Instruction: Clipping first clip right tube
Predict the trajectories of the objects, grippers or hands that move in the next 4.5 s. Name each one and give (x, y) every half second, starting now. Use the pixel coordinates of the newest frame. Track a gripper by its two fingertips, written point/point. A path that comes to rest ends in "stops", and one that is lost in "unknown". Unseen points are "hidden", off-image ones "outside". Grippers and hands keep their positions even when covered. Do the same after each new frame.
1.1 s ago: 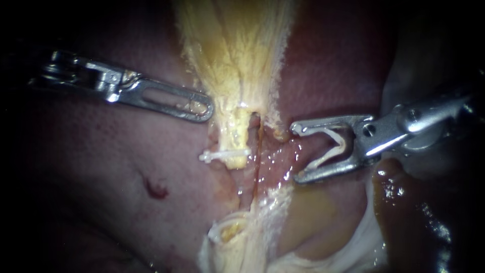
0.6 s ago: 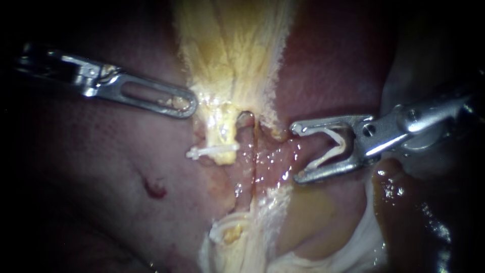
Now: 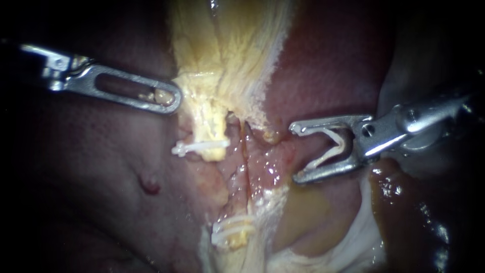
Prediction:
white surgical clip: (327, 150) (305, 169) (285, 176) (264, 183) (253, 192) (254, 203) (253, 207) (248, 206) (244, 205) (239, 203)
right gripper: (290, 128)/(293, 179) (271, 149)/(272, 197) (255, 158)/(254, 202) (238, 167)/(236, 207) (228, 177)/(227, 216) (226, 190)/(229, 230) (223, 196)/(228, 235) (220, 198)/(223, 228) (216, 200)/(217, 218) (213, 202)/(211, 209)

